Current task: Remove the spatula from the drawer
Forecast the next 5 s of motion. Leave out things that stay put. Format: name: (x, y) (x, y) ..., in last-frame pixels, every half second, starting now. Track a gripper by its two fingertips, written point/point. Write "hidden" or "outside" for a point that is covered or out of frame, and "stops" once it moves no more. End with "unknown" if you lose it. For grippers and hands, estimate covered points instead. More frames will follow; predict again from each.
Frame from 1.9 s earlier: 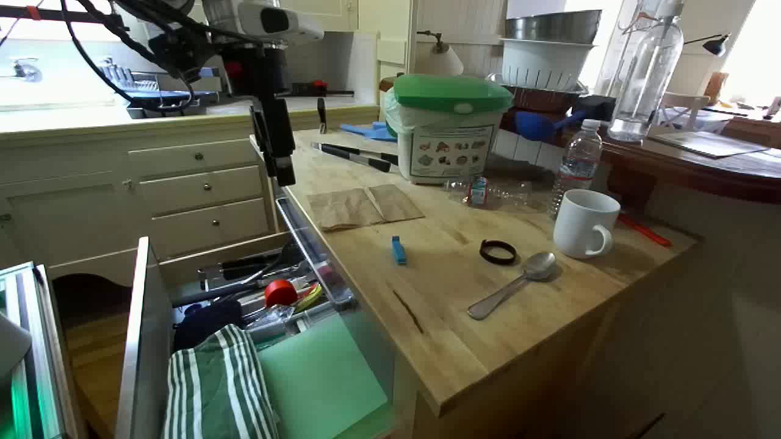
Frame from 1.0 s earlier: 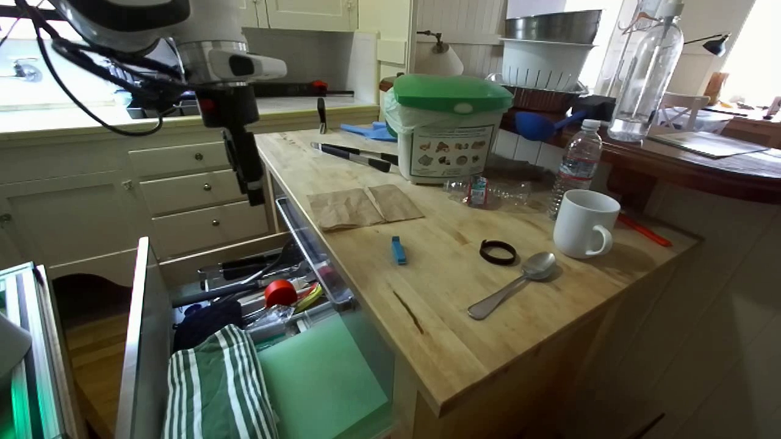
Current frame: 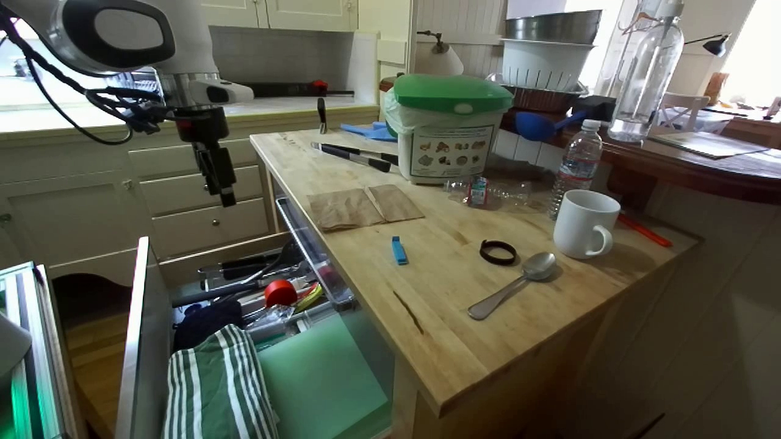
gripper: (231, 206)/(217, 196) (241, 209)/(221, 202) (237, 237)/(214, 229) (215, 261)/(191, 252) (224, 253)/(206, 241) (241, 257)/(228, 245) (237, 272)/(224, 261) (245, 271)/(232, 259) (257, 275)/(245, 265) (263, 277)/(251, 268) (264, 279)/(259, 274)

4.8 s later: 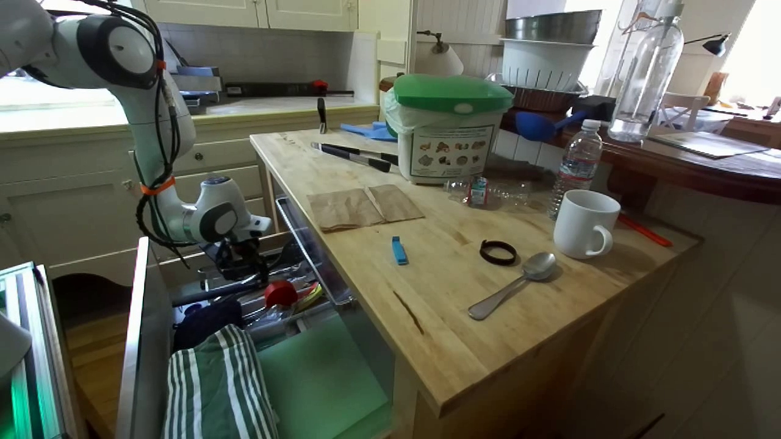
black slotted spatula with metal handle: (260, 273) (260, 273) (248, 260) (233, 256) (208, 251) (189, 236) (200, 188) (219, 137) (249, 112) (287, 111) (324, 109)
gripper: (265, 280)/(257, 273) (263, 278)/(259, 274) (254, 262)/(249, 258) (231, 263)/(226, 258) (196, 270)/(189, 265) (186, 248)/(177, 245) (201, 200)/(191, 197) (209, 148)/(200, 144) (252, 120)/(245, 114) (307, 114)/(302, 107) (323, 123)/(320, 116)

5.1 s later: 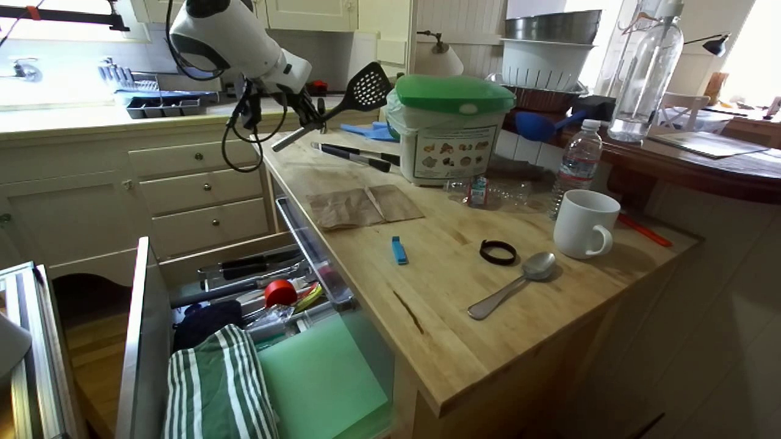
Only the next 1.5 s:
black slotted spatula with metal handle: (334, 109) (324, 135) (317, 141) (314, 141)
gripper: (321, 129)/(319, 122) (312, 148)/(309, 142) (319, 138)/(313, 121) (290, 166)/(283, 146)

